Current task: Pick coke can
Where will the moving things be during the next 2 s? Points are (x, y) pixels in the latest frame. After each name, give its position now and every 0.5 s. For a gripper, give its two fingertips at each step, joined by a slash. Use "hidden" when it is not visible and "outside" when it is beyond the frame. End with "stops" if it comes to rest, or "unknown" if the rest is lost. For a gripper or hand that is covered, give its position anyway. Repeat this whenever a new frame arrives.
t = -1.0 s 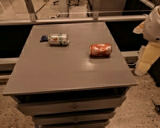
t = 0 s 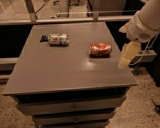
red coke can: (100, 50) (100, 50) (100, 50) (100, 49) (99, 47)
robot gripper: (121, 67)/(120, 30) (107, 62)/(108, 31) (101, 60)/(103, 34) (98, 57)/(99, 37) (96, 50)/(97, 40)

